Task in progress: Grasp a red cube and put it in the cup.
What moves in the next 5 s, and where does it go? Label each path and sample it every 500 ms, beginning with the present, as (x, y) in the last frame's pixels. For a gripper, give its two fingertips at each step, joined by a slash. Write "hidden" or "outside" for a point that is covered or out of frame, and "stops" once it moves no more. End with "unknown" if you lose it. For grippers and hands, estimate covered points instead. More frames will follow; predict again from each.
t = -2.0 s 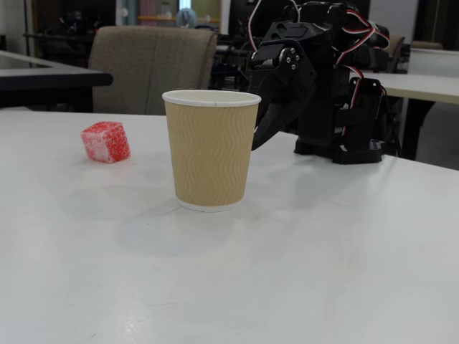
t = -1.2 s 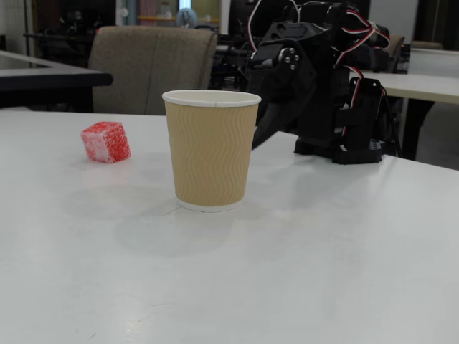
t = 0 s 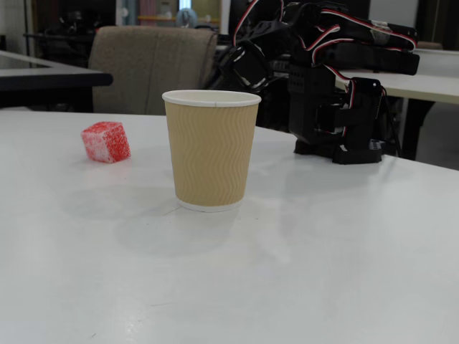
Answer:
red cube: (106, 142) (106, 142) (106, 142) (106, 142) (106, 142) (106, 142) (106, 142) (106, 142) (111, 138) (118, 124) (146, 91)
gripper: (182, 118)/(182, 118) (181, 133)/(190, 142) (154, 121)/(165, 135) (123, 122)/(130, 136) (97, 113)/(100, 128) (90, 125)/(93, 141) (76, 126)/(77, 143) (82, 137)/(83, 154) (82, 137)/(82, 144) (86, 125)/(87, 130) (110, 87)/(114, 91)

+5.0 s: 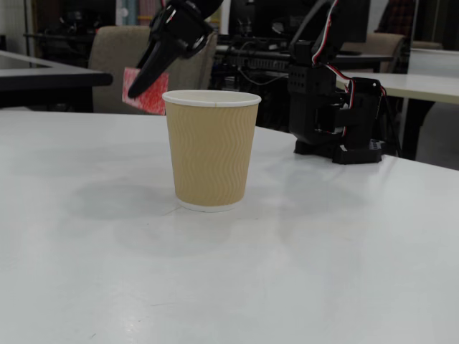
red cube: (146, 91) (134, 65) (159, 57) (194, 54) (212, 51) hidden hidden hidden hidden hidden hidden
gripper: (110, 87)/(114, 91) (97, 52)/(100, 54) (126, 40)/(134, 39) (163, 40)/(175, 38) (180, 48)/(193, 46) (173, 49)/(194, 45) (144, 44)/(149, 39) (180, 106)/(180, 105) (226, 150)/(226, 149) (247, 162)/(247, 162) (243, 162)/(243, 161)

